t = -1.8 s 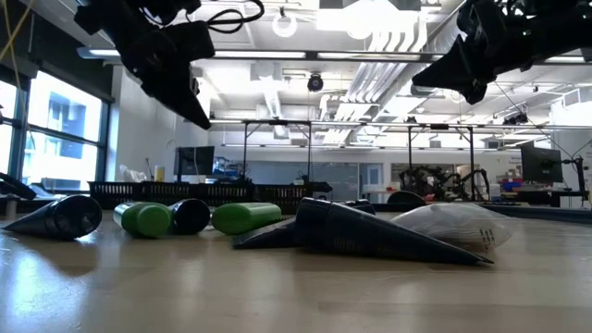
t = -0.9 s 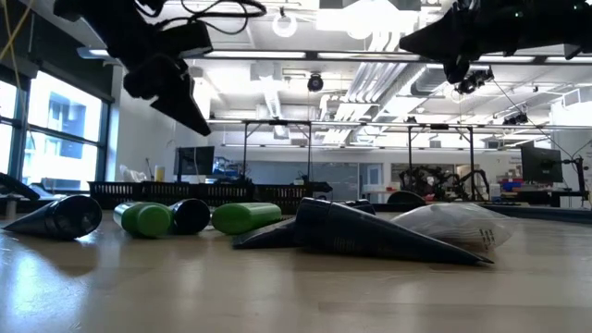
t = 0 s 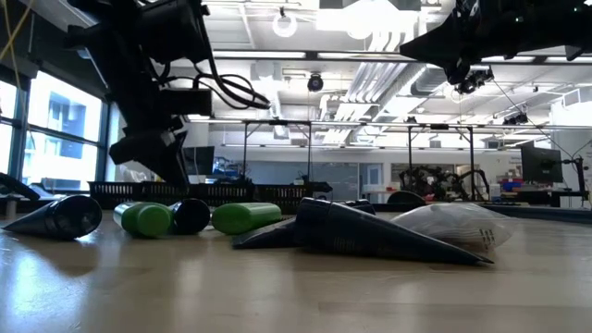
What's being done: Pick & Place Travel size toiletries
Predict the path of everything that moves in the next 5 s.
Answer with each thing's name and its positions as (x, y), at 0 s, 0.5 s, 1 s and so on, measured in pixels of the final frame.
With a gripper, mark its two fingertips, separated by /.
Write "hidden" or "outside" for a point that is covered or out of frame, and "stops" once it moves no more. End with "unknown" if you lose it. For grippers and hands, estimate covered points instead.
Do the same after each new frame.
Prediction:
dark toiletry in clear plastic bag: hidden hidden hidden hidden hidden hidden hidden (211, 199) (225, 185) (239, 171) (242, 163)
robot's left gripper: (186, 186)/(185, 189) (188, 181)/(180, 197) (191, 169)/(187, 189) (185, 193)/(178, 217) (185, 205)/(183, 225) (185, 216)/(185, 224) (188, 217)/(188, 217) (213, 186)/(213, 186) (219, 165)/(219, 165) (235, 143)/(235, 143) (237, 139)/(237, 139)

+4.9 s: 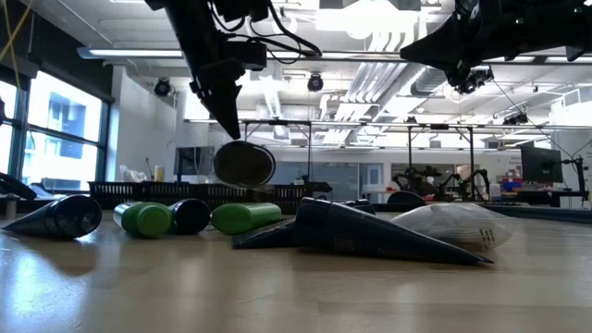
dark toiletry in clear plastic bag: (241, 166) (242, 153) (236, 144) (216, 145) (189, 158) (189, 167) (195, 166) hidden hidden hidden hidden
robot's left gripper: (236, 139)/(236, 139) (241, 135)/(241, 135) (228, 113)/(228, 113) (208, 122)/(208, 122) (186, 139)/(186, 139) (183, 149)/(183, 149) (190, 147)/(190, 147) (189, 146)/(196, 147) (219, 142)/(221, 142) (228, 142)/(230, 142) (240, 135)/(241, 135)

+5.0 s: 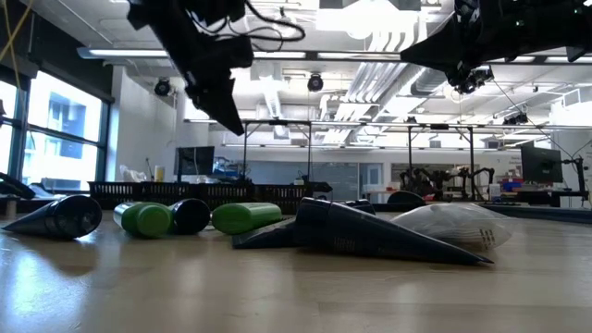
robot's left gripper: (240, 135)/(241, 135) (237, 126)/(237, 126) (240, 124)/(241, 123) (272, 99)/(273, 97) (279, 90)/(280, 88) (278, 106)/(278, 106) (258, 136)/(258, 136) (263, 141)/(266, 140) (243, 161)/(277, 154) (236, 161)/(286, 152) (231, 194)/(285, 183)
robot's right gripper: (400, 56)/(400, 56) (400, 56)/(400, 56) (400, 56)/(400, 56) (399, 42)/(399, 42) (400, 46)/(400, 46) (433, 27)/(433, 27) (442, 33)/(442, 33) (444, 54)/(444, 54) (444, 57)/(444, 57) stops

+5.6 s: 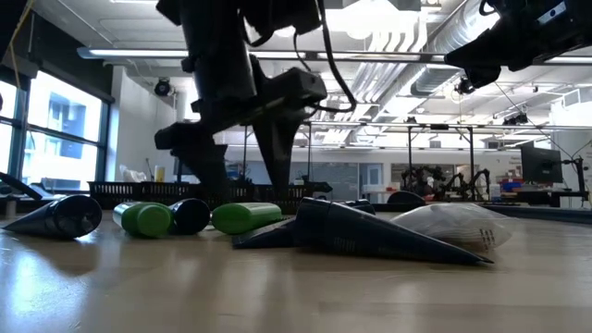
green bottle: (246, 217) (246, 217) (246, 217) (258, 208) (266, 193) (268, 170) (270, 147) (253, 150) (240, 156) (232, 179) (234, 184)
robot's left gripper: (228, 209)/(281, 198) (226, 230)/(280, 218) (228, 230)/(267, 222) (240, 227)/(267, 220) (257, 207)/(283, 199) (265, 174)/(286, 170) (262, 146)/(278, 147) (241, 154)/(255, 157) (231, 158)/(245, 159) (224, 180)/(239, 181) (226, 187)/(241, 188)

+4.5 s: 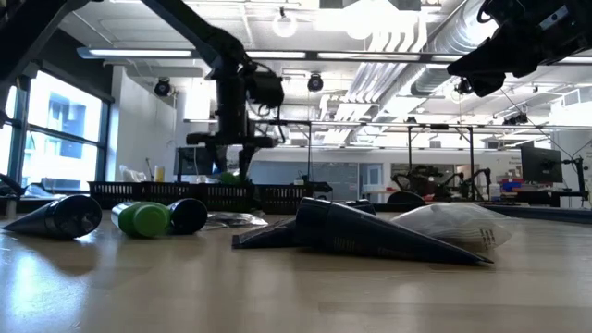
robot's left gripper: (224, 180)/(239, 181) (226, 187)/(241, 188) (223, 186)/(244, 188) (239, 175)/(249, 176) (243, 155)/(246, 156) (272, 123)/(272, 123) (294, 110)/(294, 110) (284, 67)/(284, 67) (245, 74)/(245, 74) (236, 109)/(236, 109) (223, 86)/(223, 86)
robot's right gripper: (448, 69)/(448, 69) (449, 69)/(448, 69) (448, 69)/(448, 69) (448, 68)/(448, 68) (445, 68)/(445, 68) (443, 62)/(443, 62) (441, 60)/(441, 60) (435, 66)/(435, 66) (421, 63)/(421, 63) (401, 48)/(401, 48) (377, 61)/(377, 61)

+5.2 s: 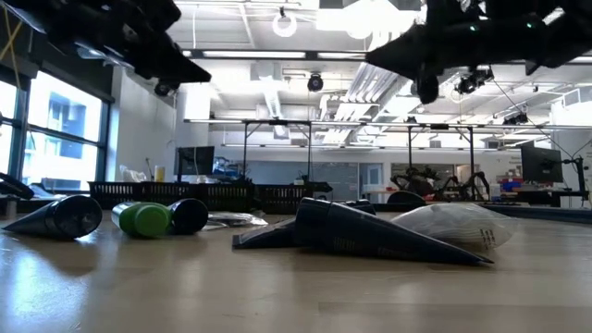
robot's left gripper: (210, 78)/(210, 78) (183, 85)/(183, 85) (178, 68)/(178, 68) stops
robot's right gripper: (366, 57)/(366, 57) (322, 50)/(322, 50) (310, 29)/(310, 29) (311, 41)/(311, 42) (312, 55)/(312, 55) (336, 116)/(336, 116) (358, 138)/(361, 143) (356, 131)/(375, 158) (365, 200)/(386, 227) (345, 201)/(366, 231) (336, 202)/(355, 227)

